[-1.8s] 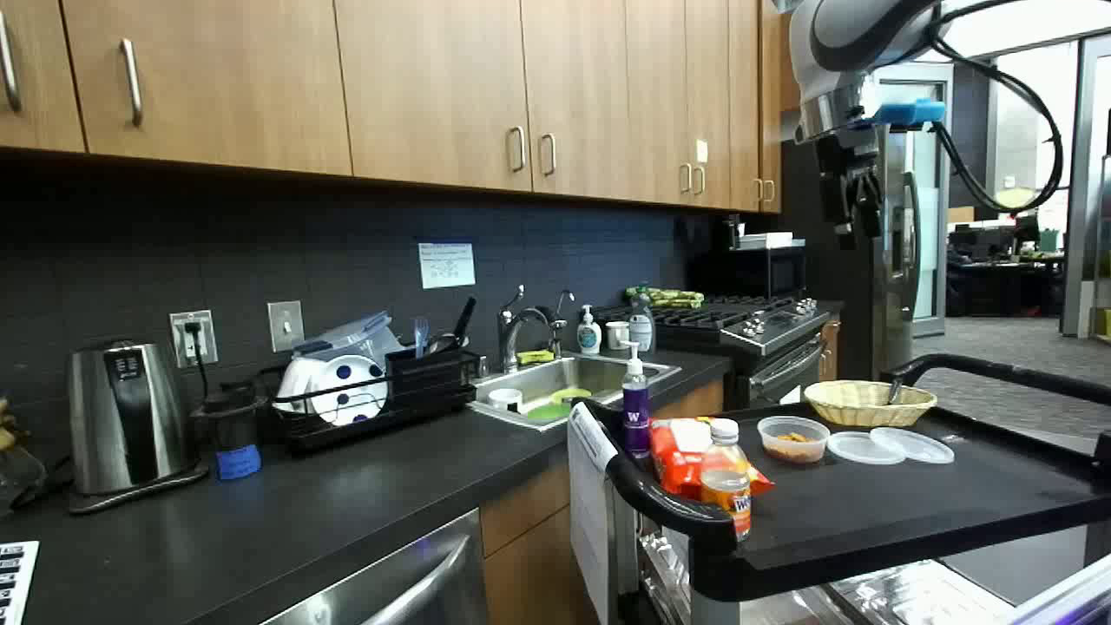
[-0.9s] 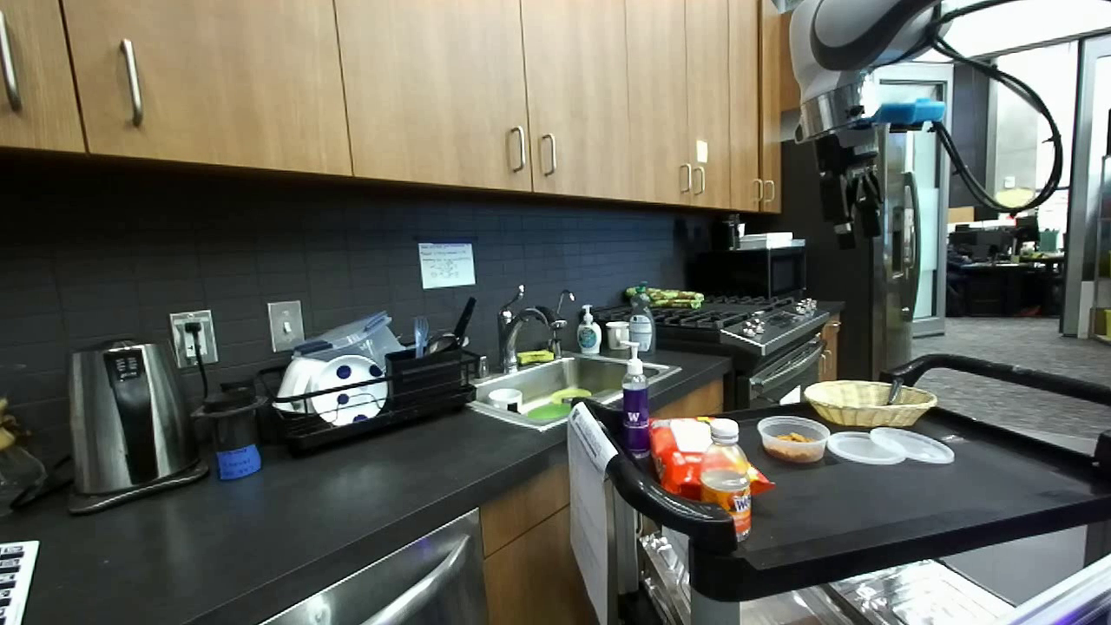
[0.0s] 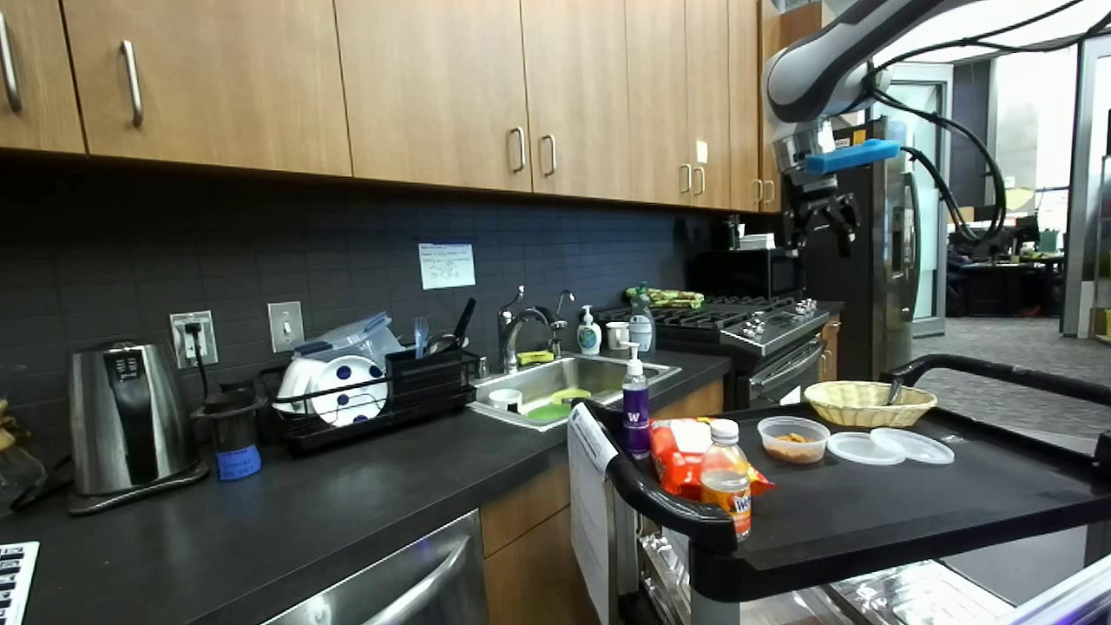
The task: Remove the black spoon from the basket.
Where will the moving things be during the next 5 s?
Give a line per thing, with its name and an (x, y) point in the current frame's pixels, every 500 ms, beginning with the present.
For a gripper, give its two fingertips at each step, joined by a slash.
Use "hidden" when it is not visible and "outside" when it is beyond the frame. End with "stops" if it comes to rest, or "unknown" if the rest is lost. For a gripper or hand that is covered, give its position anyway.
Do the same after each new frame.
gripper: (845, 260)/(803, 272) (853, 261)/(809, 272) (850, 261)/(806, 272) (847, 272)/(801, 282) (843, 295)/(797, 303) (858, 308)/(812, 316) (886, 328)/(840, 337) (898, 358)/(852, 364) (905, 373)/(860, 377) (919, 378)/(874, 382) (922, 382)/(876, 386)

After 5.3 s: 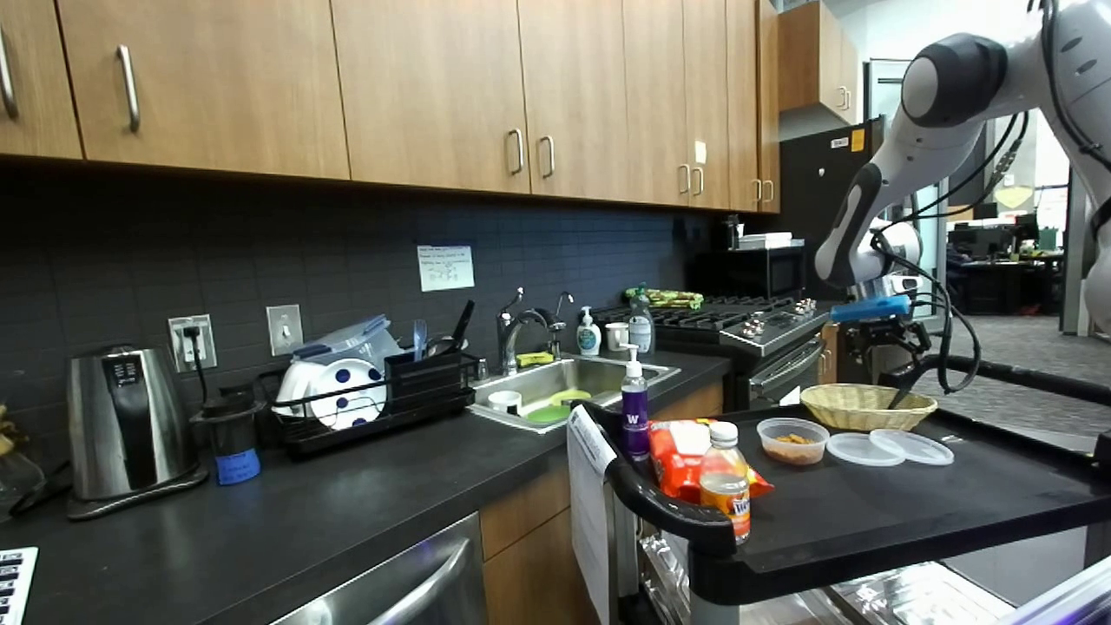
gripper: (918, 372)/(872, 374) (926, 364)/(876, 367) (916, 386)/(866, 390) (904, 393)/(855, 397) (912, 394)/(864, 398) (924, 397)/(876, 400) (944, 395)/(896, 399) (944, 404)/(911, 408) (920, 400)/(905, 403) (917, 395)/(909, 396) (927, 387)/(919, 388)

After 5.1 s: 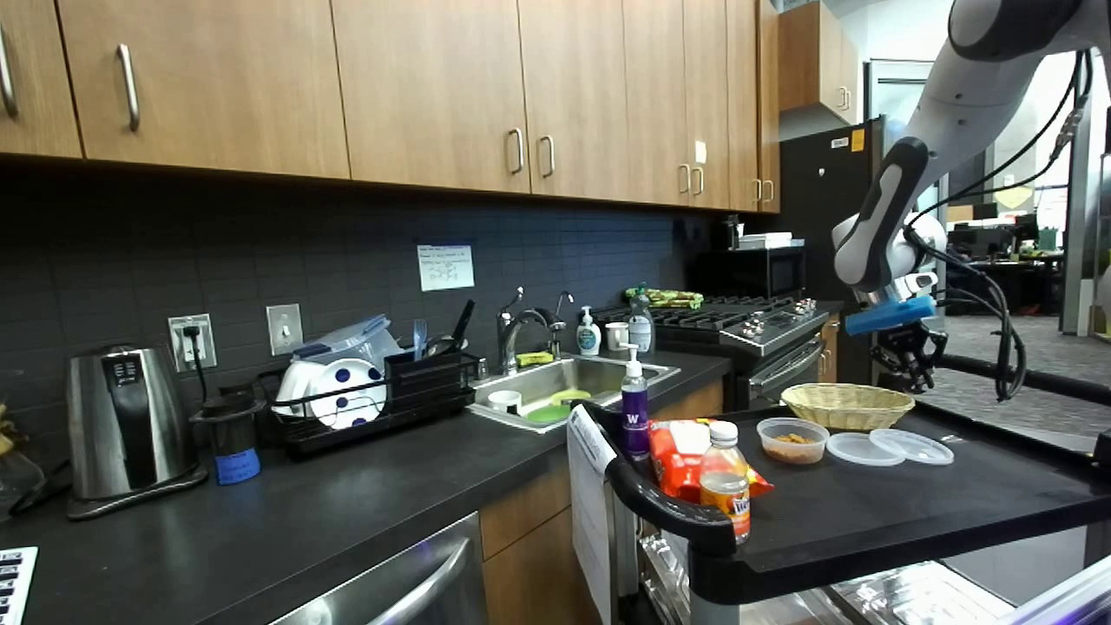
black spoon: (915, 384) (916, 387) (910, 396) (885, 402) (848, 415) (826, 438) (815, 465) (806, 488) (809, 496) (812, 504) (814, 509)
gripper: (930, 387)/(922, 388) (923, 390)/(914, 392) (909, 396)/(901, 398) (876, 406)/(869, 409) (829, 415)/(824, 419) (811, 443)/(808, 446) (786, 464)/(783, 468) (784, 491)/(781, 495) (780, 475)/(767, 489) (788, 411)/(762, 429) (828, 360)/(800, 378)

